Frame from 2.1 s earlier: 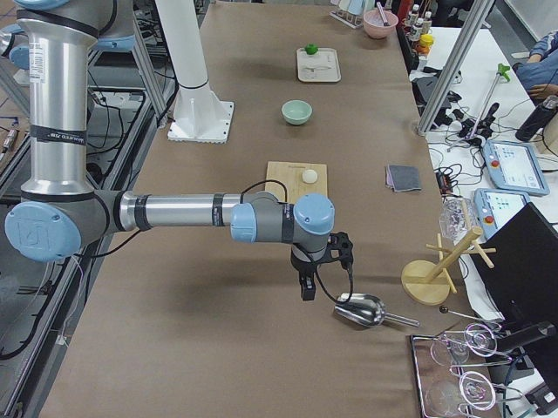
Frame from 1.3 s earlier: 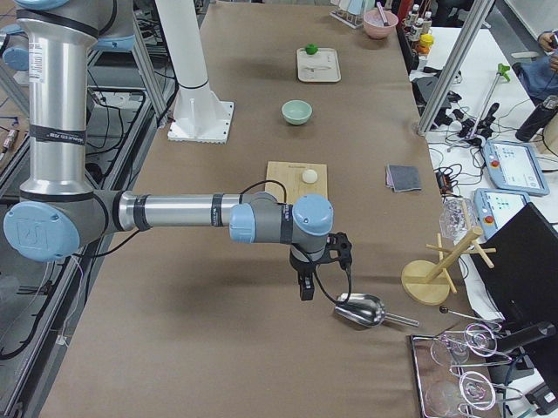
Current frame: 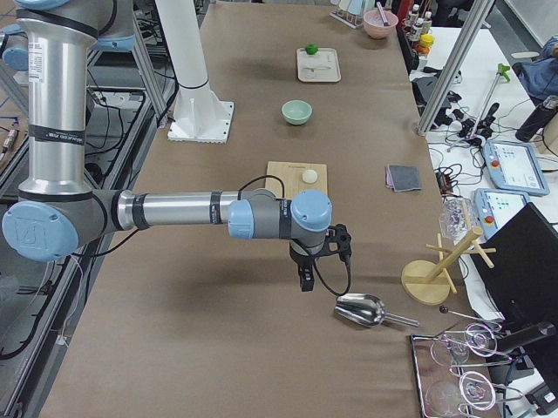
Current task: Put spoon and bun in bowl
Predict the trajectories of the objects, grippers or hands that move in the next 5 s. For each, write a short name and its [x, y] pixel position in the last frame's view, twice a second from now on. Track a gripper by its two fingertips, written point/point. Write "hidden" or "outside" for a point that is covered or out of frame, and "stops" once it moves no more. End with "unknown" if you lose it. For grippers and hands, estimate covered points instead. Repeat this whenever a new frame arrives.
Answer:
white spoon: [318, 68] [318, 68] [318, 68] [318, 68] [318, 68] [318, 68] [318, 68] [318, 68] [318, 68] [314, 81] [309, 99]
robot's left gripper: outside outside outside outside/[312, 4] [320, 27]/[320, 34] [319, 54]/[320, 62] [320, 61]/[321, 68] [320, 66]/[320, 68] [323, 64]/[323, 66] [319, 85]/[319, 86] [313, 102]/[312, 103]
robot's right gripper: [300, 255]/[304, 285] [300, 251]/[304, 281] [301, 240]/[306, 270] [306, 207]/[310, 234] [313, 174]/[315, 195] [314, 164]/[316, 185] [314, 163]/[315, 182] [314, 162]/[315, 181] [315, 161]/[317, 180] [315, 165]/[317, 183] [313, 168]/[315, 186]

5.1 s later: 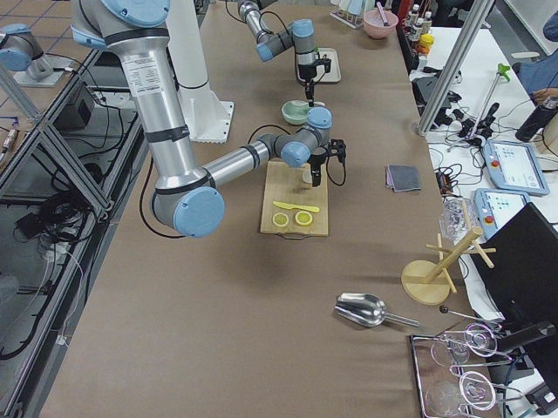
white bun: [310, 176] [310, 176] [308, 157] [305, 125] [299, 109] [295, 110] [291, 113] stops
robot's left gripper: [312, 105]/[311, 106] [311, 106]/[310, 109] [313, 99]/[311, 107] [321, 74]/[316, 81] [323, 48]/[318, 56] [323, 44]/[318, 51] [324, 34]/[318, 42] [315, 15]/[310, 22] [308, 3]/[304, 11] outside/[303, 5] outside/[303, 4]
robot's right gripper: [313, 169]/[315, 186] [312, 172]/[314, 183] [315, 166]/[315, 170] [314, 126]/[313, 128] [304, 103]/[304, 105] [303, 103]/[299, 116] [315, 149]/[314, 168] [325, 218]/[331, 242] [326, 252]/[333, 280] [328, 258]/[334, 286] [328, 256]/[334, 284]

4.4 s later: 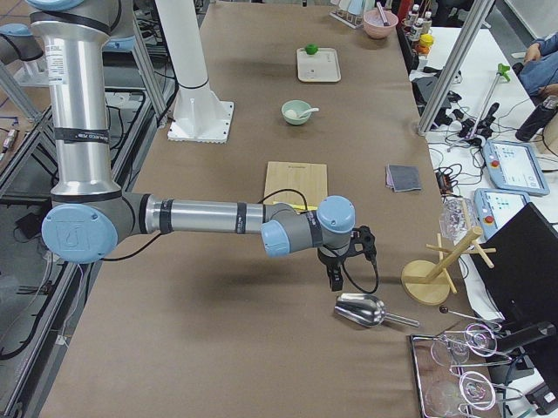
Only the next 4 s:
robot's right gripper: [328, 257]/[334, 285] [328, 256]/[334, 284] [323, 258]/[328, 286] [319, 268]/[323, 297] [315, 275]/[318, 305] [316, 275]/[319, 305] [310, 273]/[312, 304] [307, 273]/[308, 303] [309, 267]/[311, 297]

